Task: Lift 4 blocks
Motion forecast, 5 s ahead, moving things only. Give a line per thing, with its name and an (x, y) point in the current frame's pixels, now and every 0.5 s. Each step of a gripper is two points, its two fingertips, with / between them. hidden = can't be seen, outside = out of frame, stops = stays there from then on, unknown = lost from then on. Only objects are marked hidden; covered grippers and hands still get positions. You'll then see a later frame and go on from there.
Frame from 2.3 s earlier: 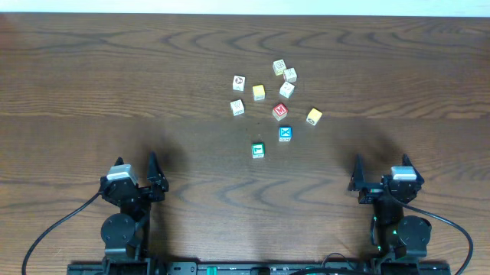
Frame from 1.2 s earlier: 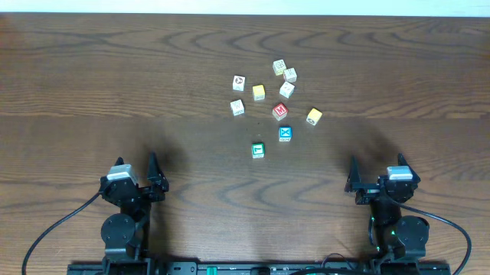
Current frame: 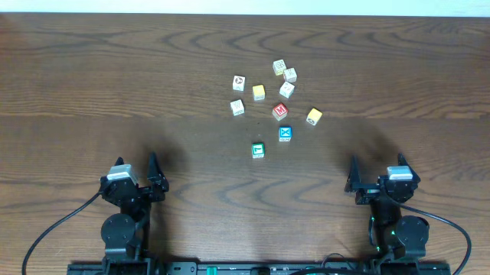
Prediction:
robot's right gripper: (354, 157)/(397, 156) (354, 157)/(396, 156) (342, 160)/(381, 155) (335, 152)/(373, 144) (334, 132)/(371, 128) (326, 118)/(361, 119) (298, 112)/(328, 122) (306, 107)/(330, 121) (309, 109)/(325, 119) (314, 111)/(325, 118) (311, 114)/(324, 121)

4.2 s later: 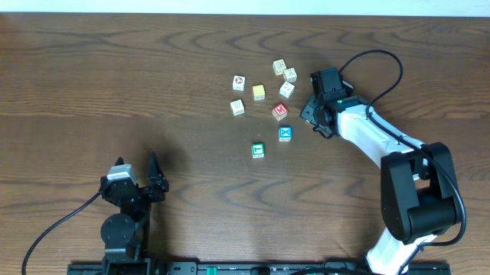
robot's right gripper: (311, 110)/(327, 120) (313, 111)/(326, 119) (311, 112)/(323, 119) (309, 111)/(322, 116) (303, 113)/(321, 114) (304, 115)/(316, 115) (302, 118)/(319, 116) (303, 122)/(320, 120) (306, 120)/(320, 119) stops

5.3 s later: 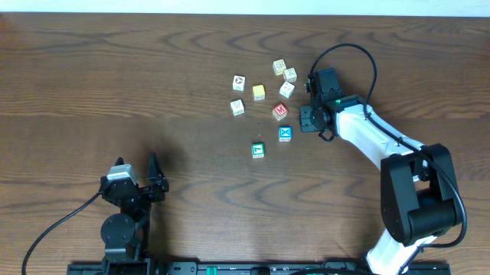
robot's right gripper: (306, 120)/(320, 119) (309, 120)/(317, 119) (305, 120)/(313, 119) (319, 110)/(327, 109) (334, 146)/(343, 146) (318, 173)/(326, 174) (306, 169)/(314, 169) (303, 165)/(312, 165) (299, 165)/(310, 165) (296, 165)/(312, 165) (289, 149)/(311, 148)

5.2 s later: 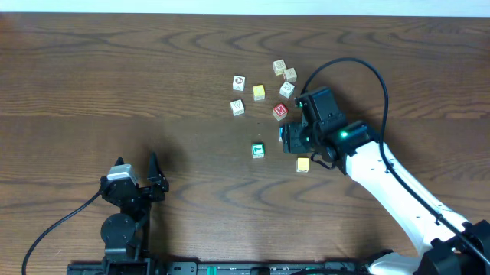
robot's right gripper: (284, 135)/(308, 134) (276, 131)/(297, 130) (277, 129)/(294, 128) (277, 132)/(293, 131) (281, 133)/(293, 133) (284, 134)/(293, 134) (282, 133)/(294, 133) (283, 132)/(295, 132) (284, 132)/(294, 132) (286, 132)/(293, 131) (297, 122)/(305, 121)

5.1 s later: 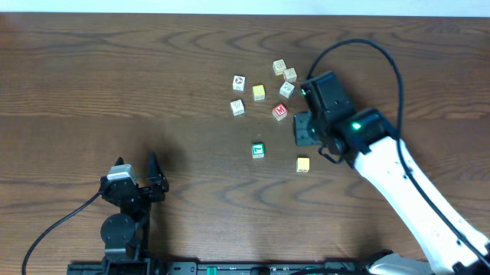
robot's right gripper: (302, 125)/(311, 124) (305, 143)/(313, 144) (288, 158)/(298, 158) (286, 164)/(295, 164) (283, 160)/(293, 160) (284, 160)/(294, 160) (288, 161)/(298, 162) stops

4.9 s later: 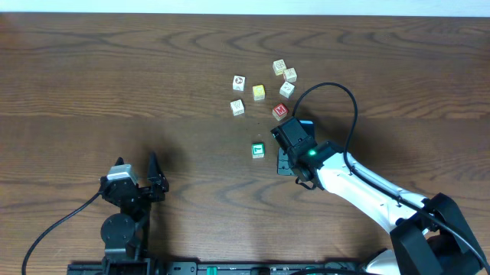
robot's right gripper: (288, 160)/(299, 161) (287, 160)/(300, 161) (289, 165)/(302, 166) (287, 163)/(301, 164) (283, 157)/(301, 157) (264, 143)/(288, 141) (254, 141)/(275, 139) (240, 153)/(258, 148) (247, 152)/(262, 148) (250, 154)/(261, 151) (252, 151)/(264, 147)

